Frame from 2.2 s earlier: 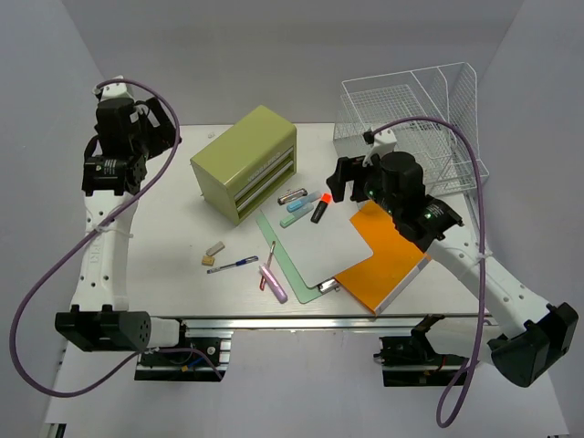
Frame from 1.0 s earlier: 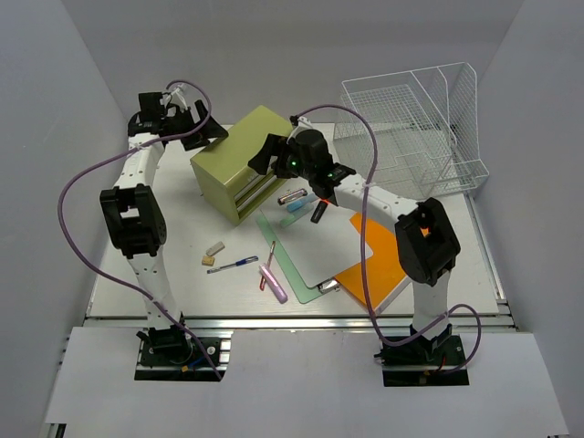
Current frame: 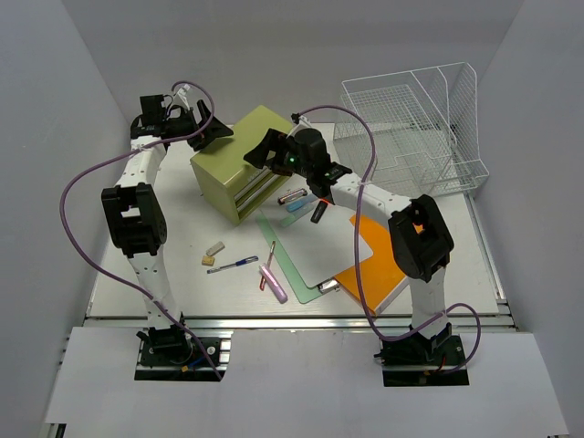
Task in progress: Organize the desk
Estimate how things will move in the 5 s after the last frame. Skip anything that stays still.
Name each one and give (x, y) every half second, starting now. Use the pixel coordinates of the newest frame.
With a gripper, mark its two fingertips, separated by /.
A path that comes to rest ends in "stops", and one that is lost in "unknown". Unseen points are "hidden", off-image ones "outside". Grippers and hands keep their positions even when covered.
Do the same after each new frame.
green drawer box with lid: (245, 164) (243, 163) (241, 161) (240, 158) (238, 156) (238, 154) (238, 153) (238, 152) (238, 148) (236, 150) (234, 154)
robot's left gripper: (221, 142)/(233, 132) (222, 145)/(233, 136) (221, 142)/(231, 133) (197, 108)/(207, 98) (151, 99)/(177, 90) (160, 141)/(187, 138) (165, 139)/(195, 147) (175, 139)/(206, 145) (163, 132)/(195, 133) (163, 128)/(195, 127) (165, 147)/(196, 139)
robot's right gripper: (245, 157)/(264, 163) (244, 156)/(263, 162) (241, 146)/(259, 152) (230, 126)/(247, 130) (215, 115)/(234, 116) (209, 112)/(229, 110) (209, 112)/(230, 110) (210, 113)/(231, 111) (212, 125)/(232, 120) (256, 146)/(278, 139) (284, 195)/(308, 185)

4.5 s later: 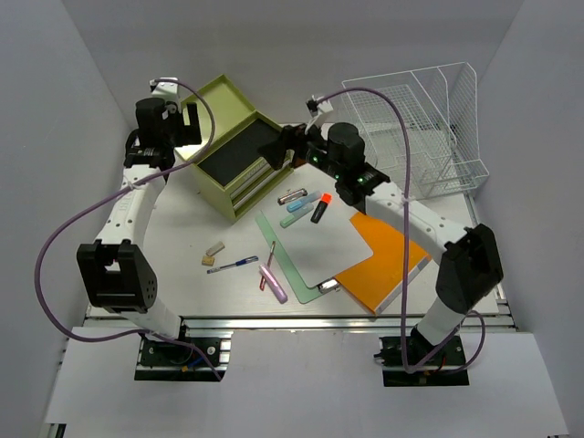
pink highlighter: (273, 284) (273, 284) (273, 284) (265, 247) (256, 201) (243, 132) (244, 153) stops
red pen: (267, 266) (267, 266) (267, 266) (265, 266) (264, 266) (264, 266) (264, 266) (264, 266) (264, 266) (265, 265) (254, 207)
robot's left gripper: (163, 127)/(195, 127) (165, 152)/(196, 144) (168, 242)/(194, 221) (164, 249)/(191, 228) (176, 236)/(203, 219) (182, 229)/(208, 213) (188, 229)/(215, 216) (241, 246)/(269, 243) (252, 269)/(271, 271) (264, 270)/(264, 270) (276, 179)/(276, 179)
robot's right gripper: (259, 149)/(280, 141) (284, 200)/(308, 189) (267, 283)/(283, 264) (276, 286)/(281, 281) (256, 173)/(263, 170) (240, 134)/(248, 135) (240, 146)/(255, 150) (300, 141)/(327, 146) (348, 183)/(376, 191) (354, 188)/(382, 196) (357, 189)/(386, 196)

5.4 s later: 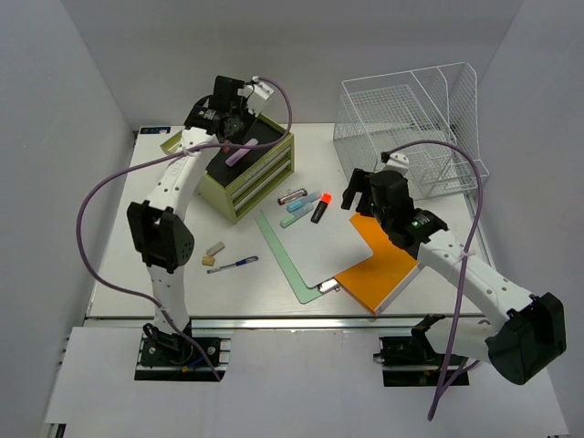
red pen: (239, 134) (248, 159) (248, 160) (248, 160) (248, 160) (248, 160) hidden hidden (248, 160) stops
blue pen: (233, 265) (233, 265) (233, 265) (233, 265) (235, 284) (242, 299) (264, 239) (281, 192) hidden hidden (255, 136)
robot's left gripper: (240, 134)/(240, 134) (220, 139)/(245, 157) (228, 217)/(251, 234) (236, 253)/(257, 263) (238, 258)/(256, 266) (250, 290)/(262, 295) (244, 294)/(246, 296) (275, 150)/(278, 151) (242, 123)/(244, 124) (233, 127)/(259, 140) (197, 124)/(233, 125)
robot's right gripper: (345, 193)/(373, 198) (342, 190)/(370, 195) (344, 197)/(372, 201) (347, 207)/(375, 210) (353, 212)/(380, 216) (357, 213)/(385, 218) (360, 214)/(387, 220) (358, 204)/(387, 207) (351, 196)/(380, 200) (330, 189)/(357, 194) (311, 198)/(335, 201)

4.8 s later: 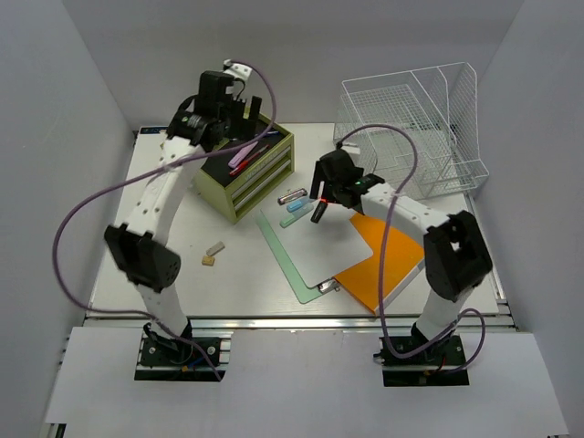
black highlighter with orange cap: (320, 208) (322, 208) (327, 206) (281, 133) (241, 133) (245, 140) stops
green highlighter: (297, 215) (297, 215) (297, 215) (297, 215) (297, 215) (297, 215) (297, 215) (297, 215) (304, 217) (306, 200) (273, 159)
robot's left gripper: (217, 120)/(249, 128) (189, 169)/(223, 161) (188, 197)/(221, 187) (183, 214)/(214, 201) (182, 218)/(212, 204) (181, 214)/(212, 201) (181, 215)/(212, 202) (180, 220)/(211, 208) (179, 221)/(210, 208) (179, 220)/(210, 207) (177, 214)/(209, 201)
robot's right gripper: (316, 192)/(341, 196) (318, 210)/(335, 211) (327, 210)/(334, 210) (275, 136)/(283, 137) (238, 136)/(246, 138) (246, 131)/(272, 136) (292, 182)/(320, 187) (288, 212)/(314, 215) (302, 217)/(321, 219) (313, 211)/(319, 212) (257, 134)/(263, 135)

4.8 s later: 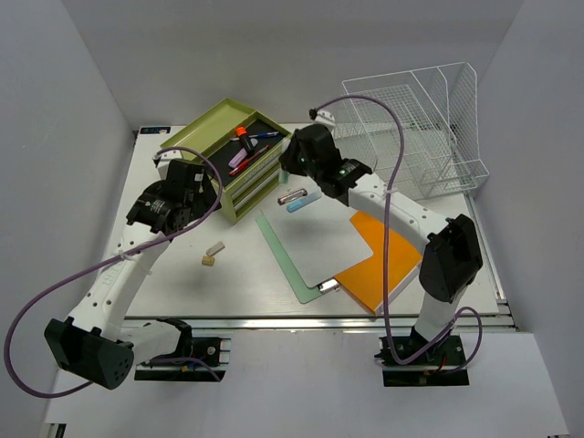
green highlighter: (285, 161) (253, 156) (239, 157) stops
blue highlighter: (304, 202) (304, 202) (304, 202) (304, 202) (304, 202) (308, 203) (309, 189) (274, 147) (261, 142) (265, 149) (266, 151)
robot's left gripper: (178, 214)/(209, 202) (176, 214)/(207, 201) (179, 211)/(210, 198) (182, 209)/(213, 196) (183, 205)/(214, 192) (185, 200)/(215, 187) (185, 198)/(215, 186) (171, 196)/(198, 179) (160, 196)/(184, 176) (155, 176)/(172, 152) (168, 165)/(181, 145)
robot's right gripper: (281, 158)/(288, 159) (241, 146)/(247, 148) (243, 134)/(261, 139) (302, 167)/(327, 177) (298, 191)/(322, 199) (305, 198)/(319, 202) (314, 201)/(320, 203) (269, 134)/(275, 136) (256, 138)/(262, 140) (254, 122)/(278, 130) (281, 130)/(307, 136)

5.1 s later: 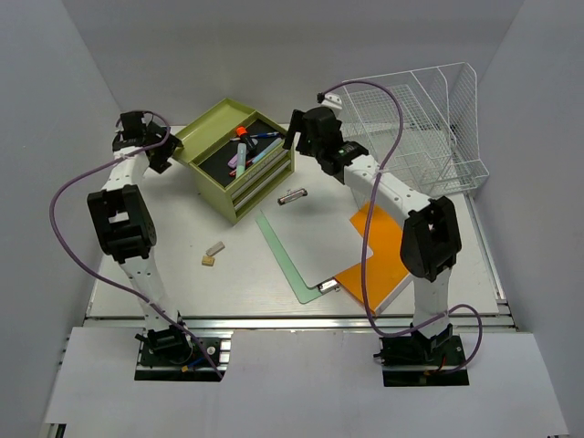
green drawer box with lid: (232, 159) (232, 156) (239, 151) (251, 151) (258, 162) (255, 166) stops
pink highlighter: (243, 153) (243, 153) (250, 152) (259, 152) hidden hidden hidden hidden hidden hidden hidden
red pen: (250, 161) (251, 161) (258, 159) (268, 159) hidden hidden hidden hidden hidden hidden hidden
blue pen: (255, 136) (255, 136) (261, 135) (267, 134) hidden hidden hidden hidden hidden hidden hidden
black highlighter with orange cap: (245, 140) (247, 140) (253, 139) (260, 139) hidden hidden hidden hidden hidden hidden hidden
green highlighter: (241, 161) (242, 161) (249, 161) (260, 161) hidden hidden hidden hidden hidden hidden hidden
blue highlighter: (266, 151) (266, 151) (273, 149) (282, 146) hidden hidden hidden hidden hidden hidden hidden
white clipboard: (317, 235) (317, 235) (319, 235) (325, 238) stops
green clipboard: (309, 248) (309, 248) (310, 249) (315, 252) stops
robot's left gripper: (171, 163)/(182, 145) (173, 154)/(178, 146) (167, 139)/(174, 134) (193, 135)/(204, 134) (232, 141)/(261, 152) (212, 125)/(244, 130) (206, 132)/(239, 132) (206, 134)/(237, 130) (218, 150)/(246, 147) stops
robot's right gripper: (287, 138)/(313, 144) (279, 141)/(300, 146) (281, 142)/(289, 145) (292, 137)/(298, 140) (292, 137)/(296, 140) (281, 147)/(293, 155) (291, 136)/(310, 152) (297, 155)/(318, 165) (290, 178)/(307, 186) (278, 172)/(291, 180) (278, 173)/(283, 177)

